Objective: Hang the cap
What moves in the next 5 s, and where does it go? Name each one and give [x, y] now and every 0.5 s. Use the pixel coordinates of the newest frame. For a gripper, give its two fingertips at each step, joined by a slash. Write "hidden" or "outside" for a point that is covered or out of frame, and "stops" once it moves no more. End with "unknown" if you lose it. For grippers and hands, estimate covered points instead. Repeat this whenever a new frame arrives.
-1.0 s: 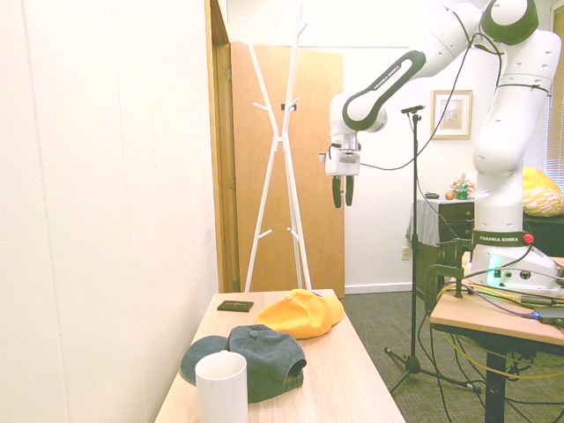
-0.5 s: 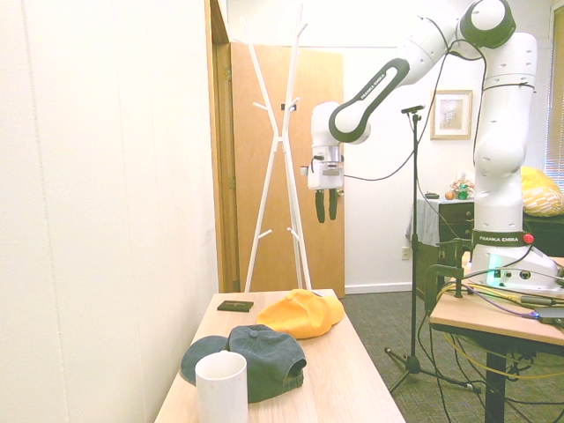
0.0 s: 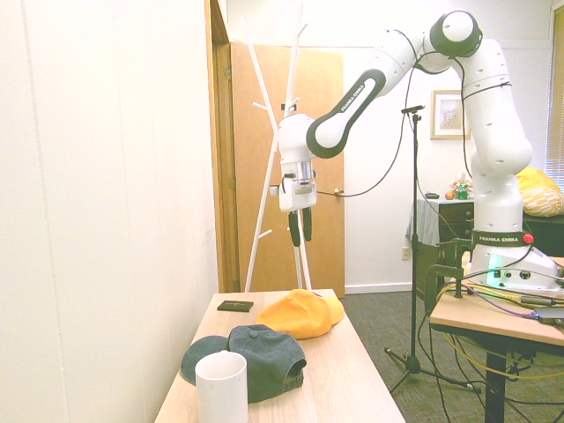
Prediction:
yellow baseball cap: [301, 315] [301, 315] [301, 315] [301, 314] [301, 313] [296, 308] [282, 285] [279, 234] [299, 182] [308, 142] [311, 118]
black two-finger gripper: [297, 247]/[308, 241] [293, 279]/[302, 269] [293, 303]/[302, 290] [294, 306]/[301, 294] [294, 303]/[298, 297] [292, 295]/[294, 291] [282, 268]/[286, 265] [281, 218]/[287, 215] [299, 168]/[303, 165] [309, 127]/[312, 123] [313, 102]/[315, 99]

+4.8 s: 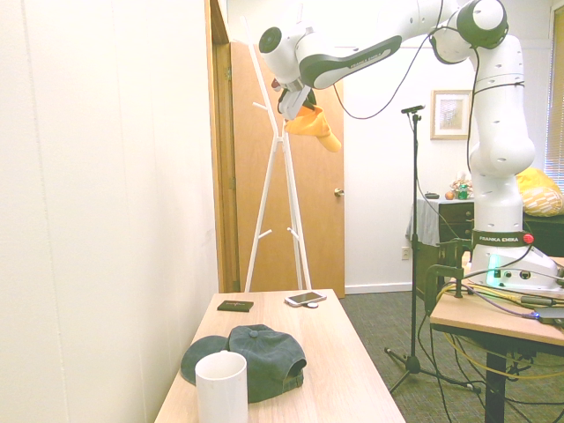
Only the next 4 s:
yellow baseball cap: [312, 127] [310, 105] [307, 96] [303, 107] [298, 118] [294, 128] [292, 135] stops
black two-finger gripper: [313, 110]/[316, 108] [312, 89]/[315, 85] [310, 81]/[313, 77] [305, 93]/[308, 89] [300, 105]/[304, 101] [295, 115]/[300, 112] [289, 123]/[295, 122] [289, 127]/[302, 121] [271, 131]/[291, 130]

